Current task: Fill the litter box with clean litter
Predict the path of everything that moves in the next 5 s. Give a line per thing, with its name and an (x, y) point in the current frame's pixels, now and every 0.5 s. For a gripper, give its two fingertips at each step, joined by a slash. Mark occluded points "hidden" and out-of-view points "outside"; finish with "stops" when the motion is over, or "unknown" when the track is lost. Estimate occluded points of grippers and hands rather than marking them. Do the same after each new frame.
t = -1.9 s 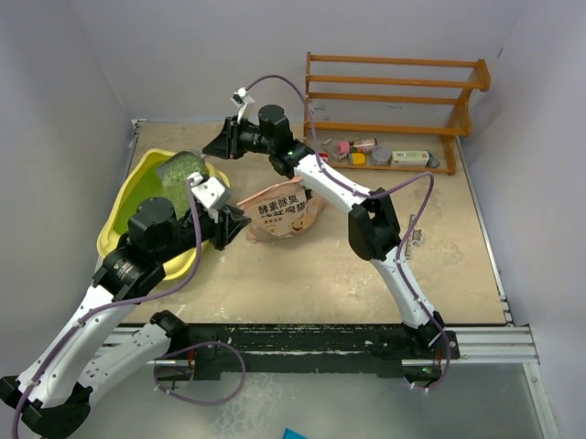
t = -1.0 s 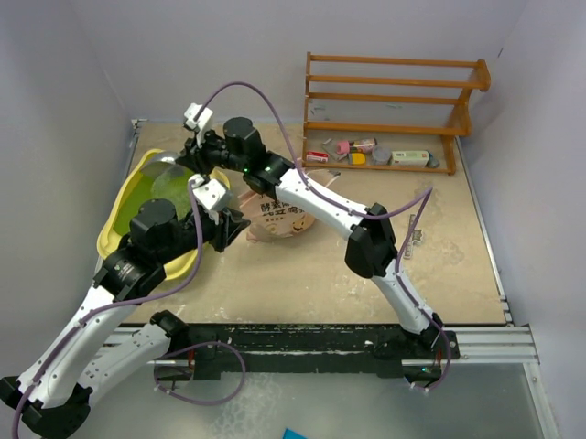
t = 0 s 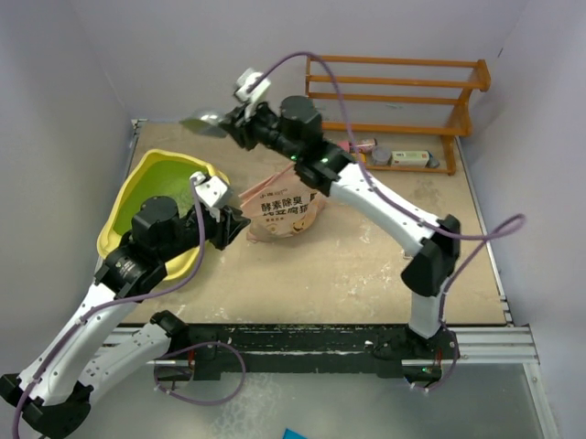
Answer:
metal scoop: (209, 123) (316, 119) (366, 147) (358, 161) (355, 159) (350, 159) (342, 162) (335, 167) (327, 163) (324, 170) (320, 177)
robot's left gripper: (244, 212)/(250, 218) (250, 190)/(258, 199) (261, 188)/(270, 201) (261, 180)/(271, 195) (252, 165)/(267, 189) (272, 182)/(279, 201) (279, 195)/(280, 195) (282, 192)/(282, 193) (285, 190)/(286, 191) (285, 186)/(285, 188) (283, 185)/(283, 185)
robot's right gripper: (221, 120)/(225, 115) (371, 70)/(379, 69) (384, 132)/(390, 132) (375, 142)/(381, 141) (372, 137)/(378, 136) (366, 134)/(372, 133) (359, 138)/(364, 138) (347, 146)/(352, 145) (334, 143)/(339, 142) (331, 140)/(336, 139) (319, 161)/(324, 160)

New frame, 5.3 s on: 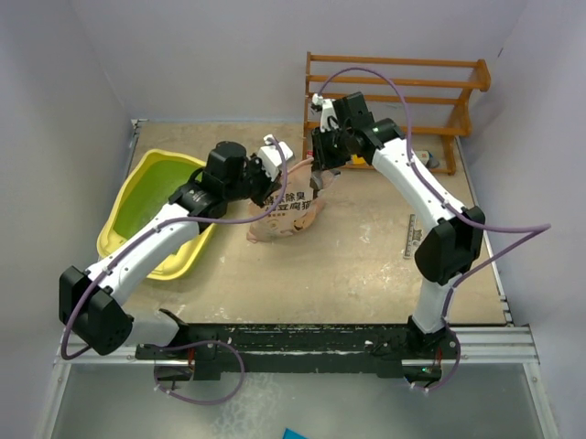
robot's left gripper: (281, 184)/(281, 184) (279, 183)/(279, 183) (280, 185)/(280, 185) (282, 182)/(285, 186) (283, 185)/(286, 188) (283, 190)/(286, 193) (284, 192)/(284, 192) stops
robot's right gripper: (314, 168)/(319, 166) (313, 173)/(318, 172) (308, 176)/(312, 175) (304, 183)/(309, 182) (302, 185)/(306, 184) (298, 187)/(302, 187) (298, 189)/(301, 190) (300, 185)/(302, 187) (303, 181)/(304, 184) (318, 174)/(319, 177) (337, 170)/(338, 174)

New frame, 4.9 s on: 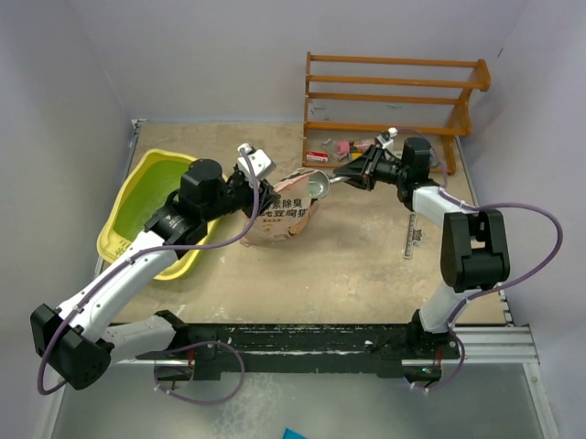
metal scoop: (315, 186) (333, 183) (337, 186) (336, 183) (337, 176) (337, 156) (312, 134) (255, 133) (200, 149) (177, 173) (183, 184)
robot's left gripper: (275, 188)/(280, 195) (273, 189)/(279, 195) (271, 188)/(277, 194) (271, 188)/(277, 195) (270, 190)/(276, 196) (266, 189)/(272, 196) (263, 189)/(269, 196) (256, 194)/(262, 201) (255, 196)/(261, 203) (251, 203)/(257, 210) (254, 207)/(259, 214)
robot's right gripper: (335, 172)/(335, 175) (356, 172)/(356, 176) (361, 178)/(361, 182) (362, 178)/(361, 182) (366, 175)/(365, 179) (370, 157)/(369, 162) (344, 126)/(343, 131) (284, 121)/(285, 125) (227, 135)/(229, 138) (201, 152)/(203, 154) (199, 167)/(202, 167)

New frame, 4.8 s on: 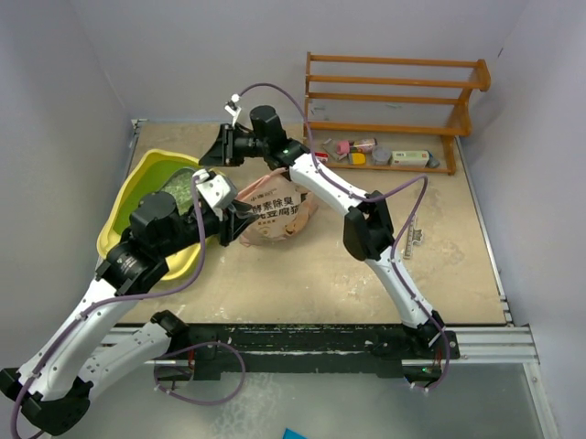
metal scoop: (181, 184) (185, 185) (187, 176) (179, 172) (197, 160) (359, 100) (375, 211) (330, 276) (314, 285) (312, 287) (319, 284)
robot's left gripper: (253, 206)/(259, 214) (255, 209)/(260, 216) (256, 210)/(262, 217) (255, 211)/(261, 218) (251, 209)/(257, 217) (252, 202)/(260, 212) (259, 183)/(269, 194) (261, 188)/(271, 201) stops
robot's right gripper: (199, 164)/(202, 164) (201, 165)/(205, 164) (199, 160)/(202, 158) (188, 164)/(191, 160) (206, 149)/(210, 145) (374, 97)/(381, 97) (391, 203)/(397, 203) (344, 263)/(348, 264) (331, 263)/(335, 264) (334, 262)/(346, 263) (342, 244)/(357, 244)

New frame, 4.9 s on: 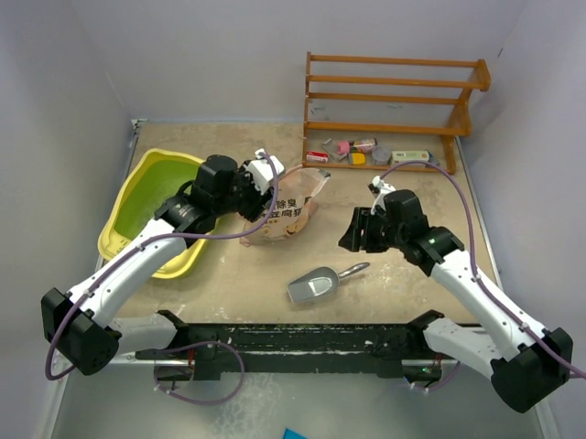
pink cat litter bag: (281, 207) (281, 206) (281, 206) (281, 206) (283, 205) (295, 209) (306, 216) (307, 218) stops
robot's left gripper: (260, 188)/(271, 203) (266, 199)/(266, 199) (264, 198)/(264, 198) (265, 198)/(265, 198) (266, 197)/(266, 197) (274, 187)/(274, 187) (270, 183)/(276, 192) (236, 183)/(261, 206) (243, 179)/(261, 200) (264, 185)/(269, 204) (271, 189)/(273, 203)
robot's right gripper: (340, 242)/(355, 242) (346, 233)/(362, 233) (327, 169)/(339, 168) (321, 181)/(334, 178) (319, 179)/(319, 179) (345, 193)/(345, 193) (352, 217)/(359, 216) (355, 223)/(372, 217) (349, 229)/(362, 221) (346, 228)/(360, 219) (335, 229)/(346, 219)

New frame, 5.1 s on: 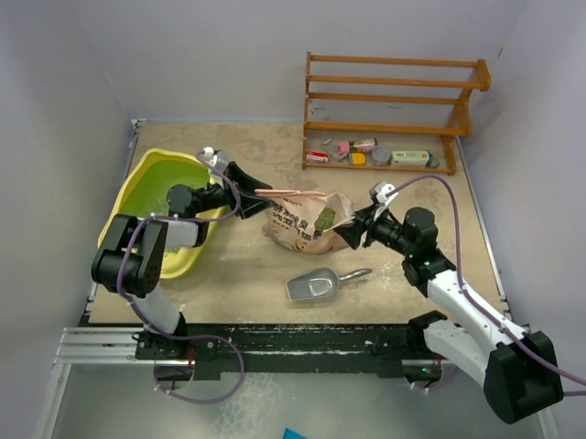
pink cat litter bag: (307, 221) (307, 219) (306, 216) (303, 212) (295, 210) (291, 208) (291, 208) (291, 209) (290, 209) stops
robot's left gripper: (272, 188)/(274, 201) (276, 196)/(276, 196) (276, 189)/(276, 189) (272, 183)/(272, 183) (256, 190)/(256, 190) (255, 189)/(255, 189) (255, 189)/(255, 189) (255, 190)/(255, 190) (256, 189)/(256, 189) (249, 195)/(249, 195) (244, 192)/(244, 192)
robot's right gripper: (333, 227)/(345, 216) (343, 220)/(343, 220) (355, 225)/(355, 225) (350, 219)/(350, 219) (365, 219)/(365, 219) (352, 212)/(362, 208) (332, 217)/(340, 206) (326, 212)/(332, 201) (322, 218)/(324, 210) (324, 214)/(324, 214) (329, 213)/(329, 213)

